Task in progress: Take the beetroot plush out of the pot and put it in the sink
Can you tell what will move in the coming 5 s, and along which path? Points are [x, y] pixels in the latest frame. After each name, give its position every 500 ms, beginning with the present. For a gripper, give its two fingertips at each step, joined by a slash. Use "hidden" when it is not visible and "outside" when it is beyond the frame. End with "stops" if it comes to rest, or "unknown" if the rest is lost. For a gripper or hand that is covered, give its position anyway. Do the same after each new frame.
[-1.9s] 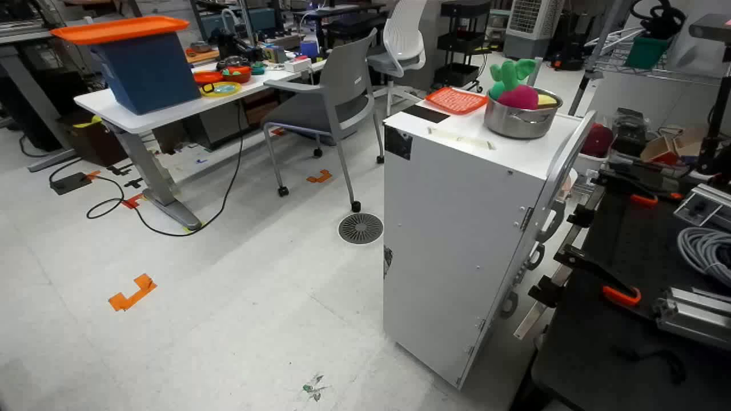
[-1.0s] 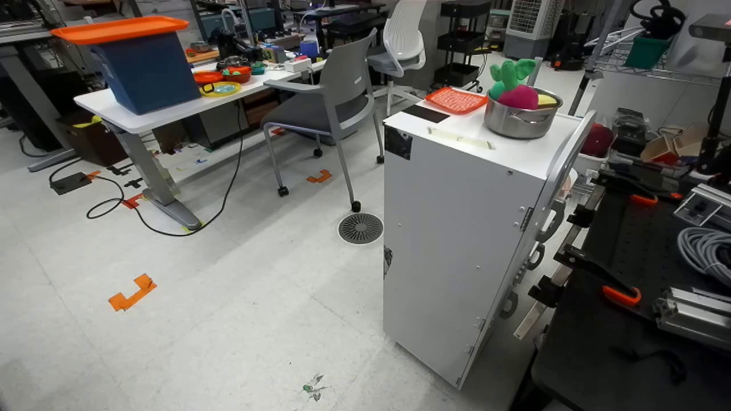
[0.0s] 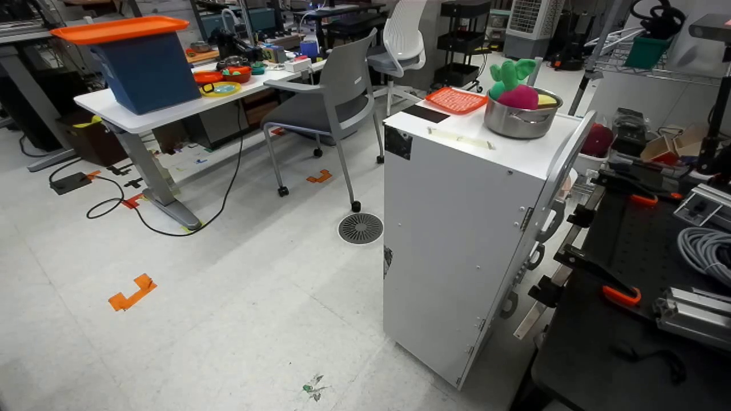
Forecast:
black robot gripper: outside outside [583, 56]/[617, 56] [571, 55]/[606, 55] [564, 50]/[600, 50] [554, 48]/[591, 48] [544, 50]/[581, 49] [512, 53]/[551, 51] [496, 59]/[535, 53] [486, 57]/[525, 53] [500, 77]/[541, 69]

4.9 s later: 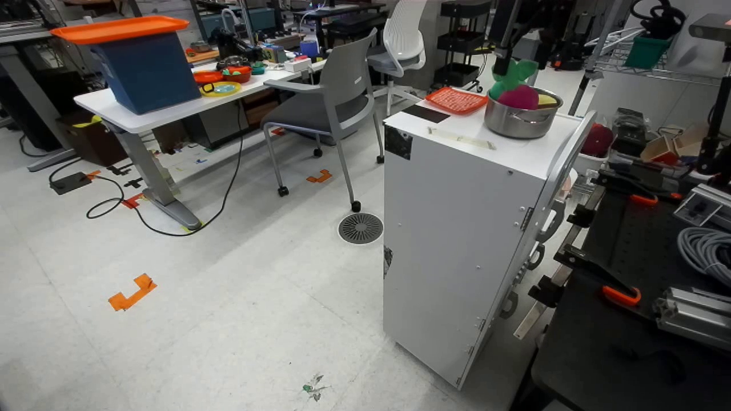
beetroot plush: [519, 88] [522, 88] [531, 86] [533, 85] [533, 85] [533, 85] [536, 85] [540, 85] [543, 85] stops
steel pot: [522, 113] [526, 112] [536, 111] [538, 110] [538, 110] [538, 110] [541, 109] [546, 108] stops
round green plush: [508, 95] [511, 95] [522, 92] [524, 92] [524, 92] [524, 91] [527, 91] [531, 91] stops
yellow banana plush: [540, 103] [545, 102] [553, 100] [555, 100] [555, 100] [555, 100] [558, 100] [562, 99] stops
black robot gripper: [499, 75]/[540, 67] [509, 86]/[549, 78] [517, 87]/[558, 80] [519, 86]/[559, 79] [516, 75]/[557, 69] [517, 69]/[559, 63] [525, 71]/[567, 66] [530, 75]/[571, 71] [532, 78]/[570, 76] [538, 80]/[564, 77] [544, 82]/[557, 77]

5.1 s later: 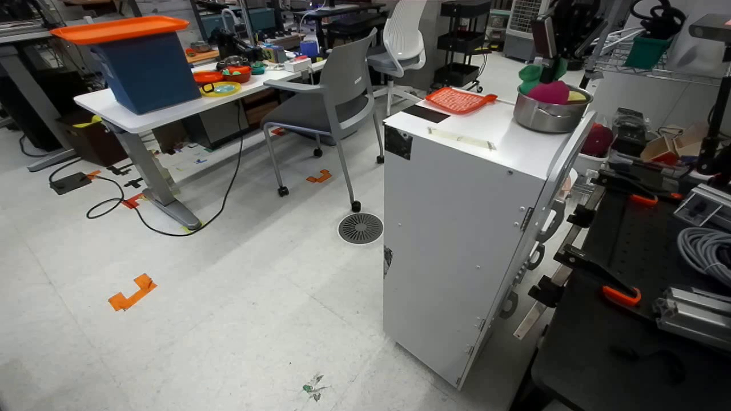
beetroot plush: [547, 85] [542, 80] [538, 70] [537, 56] [559, 20] [584, 2] [601, 3] [615, 3] [625, 3] [612, 3] [606, 8]
black robot gripper: [546, 82]/[555, 78] [542, 76]/[550, 71] [538, 64]/[546, 59] [537, 47]/[545, 44] outside outside outside outside outside outside outside

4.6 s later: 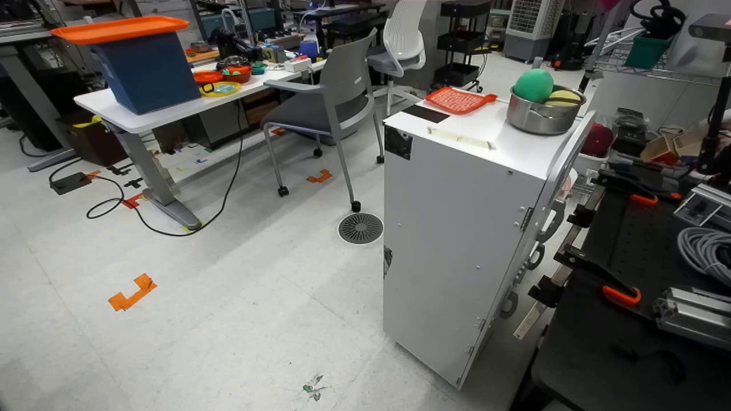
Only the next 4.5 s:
beetroot plush: [609, 2] [605, 10] [602, 18] [592, 23] [576, 27] [561, 31] hidden hidden hidden hidden
black robot gripper: outside outside [601, 10]/[609, 7] [590, 9]/[603, 6] [571, 6]/[594, 5] [553, 4]/[585, 3] outside outside outside outside

